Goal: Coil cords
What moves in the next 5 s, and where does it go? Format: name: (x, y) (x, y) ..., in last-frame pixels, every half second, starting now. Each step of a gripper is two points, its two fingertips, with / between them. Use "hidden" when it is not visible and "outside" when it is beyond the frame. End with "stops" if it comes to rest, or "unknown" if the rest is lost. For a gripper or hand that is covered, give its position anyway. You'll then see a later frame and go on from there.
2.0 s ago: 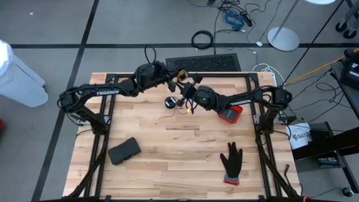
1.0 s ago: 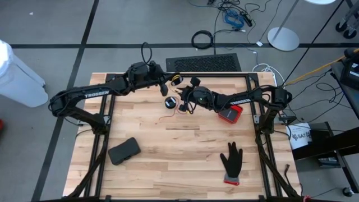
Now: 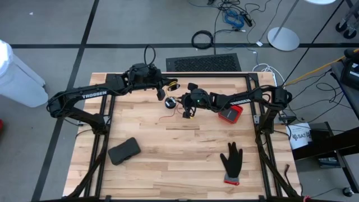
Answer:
spool of yellow wire: (173, 86) (173, 88) (174, 91) (169, 94) (165, 90) (171, 89) (176, 88) (178, 89) stops
robot's left gripper: (171, 80)/(171, 80) (172, 82)/(172, 82) (173, 85)/(173, 85) (169, 89)/(169, 89) (166, 86)/(166, 86) (175, 82)/(175, 82) (176, 83)/(176, 83) (177, 83)/(177, 83) (181, 86)/(181, 86) stops
robot's right gripper: (177, 100)/(178, 98) (181, 96)/(181, 96) (182, 91)/(182, 91) (184, 90)/(184, 90) (182, 89)/(182, 89) (177, 90)/(177, 90) (181, 93)/(181, 93) (185, 95)/(187, 93) (178, 96)/(179, 93) (177, 93)/(179, 90) (175, 91)/(177, 88)

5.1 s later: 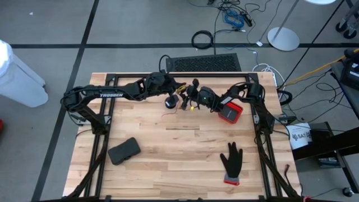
spool of yellow wire: (181, 89) (182, 88) (181, 89) (175, 89) (175, 89) (175, 90) (175, 90) (175, 90) (172, 89) (167, 91) (165, 92)
robot's left gripper: (182, 86)/(182, 86) (183, 85)/(183, 85) (183, 84)/(183, 84) (175, 83)/(175, 83) (175, 84)/(175, 84) (174, 84)/(174, 84) (175, 84)/(175, 84) (175, 85)/(175, 85) (172, 84)/(172, 84) (167, 87)/(167, 87) (164, 88)/(164, 88)
robot's right gripper: (175, 91)/(177, 88) (176, 88)/(176, 88) (178, 90)/(178, 90) (180, 91)/(180, 91) (176, 97)/(177, 94) (177, 102)/(178, 99) (171, 103)/(172, 99) (173, 100)/(173, 100) (175, 97)/(175, 97) (175, 96)/(175, 96) (173, 93)/(173, 93)

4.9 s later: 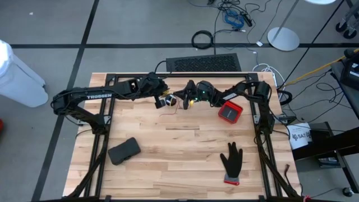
spool of yellow wire: (164, 92) (165, 90) (174, 87) (180, 84) (182, 84) (182, 87) (177, 94) (174, 94) (172, 92) (163, 87) hidden
robot's left gripper: (165, 89)/(165, 89) (167, 85)/(167, 85) (176, 83)/(176, 83) (180, 80)/(180, 80) (181, 79)/(181, 79) (180, 83)/(180, 83) (176, 91)/(176, 91) (174, 88)/(174, 88) (173, 87)/(173, 87) (167, 83)/(167, 83) (150, 79)/(150, 79)
robot's right gripper: (173, 93)/(173, 93) (171, 95)/(171, 95) (170, 91)/(170, 91) (174, 88)/(174, 88) (178, 88)/(178, 88) (182, 89)/(182, 89) (186, 87)/(187, 86) (184, 89)/(184, 88) (179, 90)/(179, 90) stops

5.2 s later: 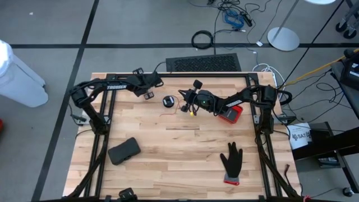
robot's left gripper: (143, 81)/(144, 81) (140, 85)/(140, 87) (143, 86)/(145, 91) (152, 85)/(154, 91) (166, 97)/(166, 104) (167, 101)/(166, 107) (169, 103)/(168, 109) (169, 99)/(169, 103) stops
robot's right gripper: (179, 90)/(179, 90) (179, 92)/(179, 92) (179, 94)/(179, 94) (178, 99)/(178, 99) (179, 105)/(179, 105) stops

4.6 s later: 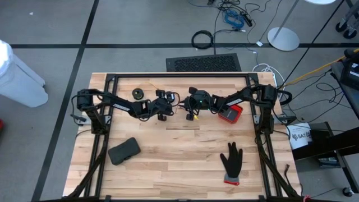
spool of red wire: (169, 97) (169, 97) (169, 97) (169, 97) (169, 97) (174, 97) (179, 97) (180, 97) (179, 98) stops
robot's left gripper: (169, 100)/(169, 102) (170, 99)/(170, 103) (164, 91)/(166, 95) (162, 90)/(164, 92) (162, 93)/(164, 95) (167, 96)/(169, 98) (174, 97)/(176, 98) (175, 95)/(177, 97) (178, 95)/(180, 97) (179, 97)/(180, 98) (180, 97)/(180, 97)
robot's right gripper: (179, 105)/(179, 103) (178, 107)/(179, 103) (177, 97)/(178, 94) (179, 90)/(180, 88) (180, 95)/(181, 94) (179, 96)/(181, 94) (181, 97)/(182, 95) (185, 95)/(187, 94) (183, 97)/(184, 96) stops

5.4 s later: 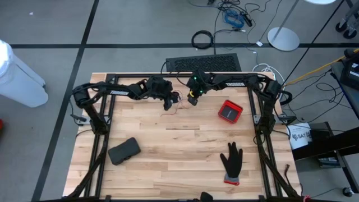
spool of red wire: (175, 98) (173, 102) (170, 107) (170, 110) (171, 110) (172, 110) (173, 109) (177, 110) (203, 120) (209, 121) (208, 121)
robot's left gripper: (177, 98)/(177, 98) (173, 106)/(173, 106) (172, 110)/(172, 110) (172, 112)/(172, 112) (174, 113)/(174, 113) (176, 112)/(176, 112) (176, 112)/(176, 112) (176, 110)/(175, 111) (175, 107)/(174, 113) (173, 107)/(173, 113) (174, 113)/(174, 119)
robot's right gripper: (188, 96)/(188, 96) (184, 101)/(184, 101) (182, 106)/(182, 105) (181, 108)/(181, 107) (177, 108)/(177, 107) (177, 109)/(177, 106) (178, 106)/(178, 106) (180, 104)/(180, 104) (183, 104)/(183, 104) (196, 113)/(197, 110) (202, 110)/(202, 106)

